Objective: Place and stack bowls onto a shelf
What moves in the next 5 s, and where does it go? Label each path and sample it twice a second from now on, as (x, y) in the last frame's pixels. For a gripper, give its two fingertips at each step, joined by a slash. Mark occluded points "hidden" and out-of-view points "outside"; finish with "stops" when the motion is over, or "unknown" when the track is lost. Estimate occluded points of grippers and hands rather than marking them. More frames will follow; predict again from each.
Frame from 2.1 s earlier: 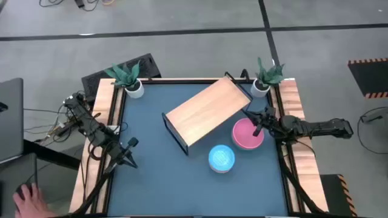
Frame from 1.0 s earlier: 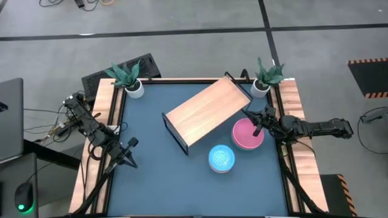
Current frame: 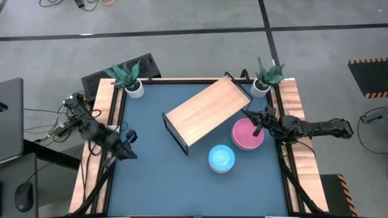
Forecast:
blue patterned bowl: (221, 159) (221, 159) (221, 159) (221, 159) (221, 159) (221, 159) (221, 159) (222, 159) (219, 153) (211, 137) (196, 118)
robot's left gripper: (135, 154)/(135, 154) (137, 119)/(137, 119) (138, 118)/(138, 118) (136, 113)/(136, 113) (137, 115)/(137, 116) (138, 116)/(137, 118) (140, 117)/(140, 119) (141, 119)/(141, 121) stops
robot's right gripper: (245, 112)/(245, 112) (245, 111)/(245, 111) (246, 110)/(246, 110) (262, 97)/(261, 96) (240, 112)/(240, 111) (226, 142)/(228, 135) (223, 154)/(225, 147) (224, 150)/(225, 148) (225, 149)/(225, 148) (217, 135)/(217, 134) (199, 108)/(199, 108)

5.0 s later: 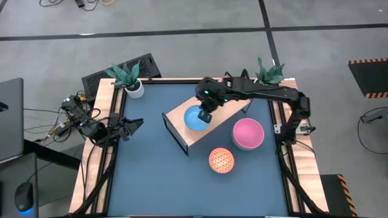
robot's right gripper: (199, 108)/(199, 108) (192, 110)/(192, 109) (192, 111)/(192, 110) (191, 113)/(192, 111) (189, 109)/(190, 107) (189, 111)/(190, 109) (190, 111)/(190, 110) (189, 113)/(190, 109) (196, 111)/(198, 106) (216, 147)/(214, 140) (215, 156)/(212, 150)

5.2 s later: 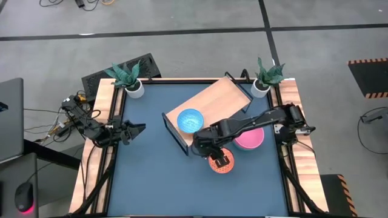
orange patterned bowl: (221, 160) (221, 160) (220, 162) (217, 158) (219, 150) (205, 122) (198, 115) (194, 116) (192, 117) stops
robot's right gripper: (211, 158)/(208, 152) (213, 159)/(210, 153) (211, 153)/(211, 152) (210, 148)/(210, 148) (219, 140)/(219, 140) (205, 108)/(205, 108) (194, 103)/(194, 102) (192, 107)/(192, 106) (193, 106)/(193, 106) (193, 107)/(194, 105) (187, 104)/(187, 102)

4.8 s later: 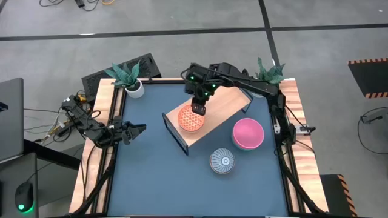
robot's right gripper: (191, 107)/(192, 105) (185, 105)/(185, 103) (183, 105)/(183, 104) (175, 99)/(176, 97) (182, 102)/(182, 101) (184, 100)/(184, 100) (187, 101)/(187, 101) (188, 103)/(188, 102) (194, 98)/(194, 98) (183, 115)/(183, 115) (185, 106)/(185, 106)

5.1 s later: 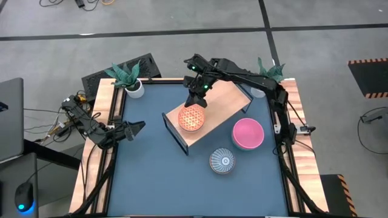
robot's right gripper: (185, 107)/(185, 107) (187, 107)/(187, 107) (187, 108)/(187, 108) (185, 122)/(185, 122) (184, 125)/(184, 125) (186, 128)/(186, 127) (186, 128)/(186, 128) (187, 127)/(187, 127) (198, 113)/(198, 113) (201, 105)/(201, 105) (195, 123)/(195, 123)

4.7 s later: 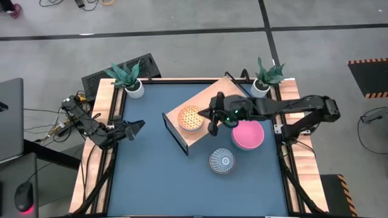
gray striped bowl: (222, 161) (222, 161) (222, 161) (222, 161) (222, 161) (223, 162) (221, 158) (213, 132) (205, 106) (197, 107) (192, 113)
robot's right gripper: (198, 113)/(198, 113) (195, 122)/(195, 122) (198, 122)/(198, 122) (218, 135)/(219, 134) (223, 151)/(226, 145) (225, 152)/(228, 147) (228, 155)/(228, 154) (224, 143)/(225, 142) (213, 95)/(214, 95) (196, 106)/(197, 105) (197, 108)/(197, 108)

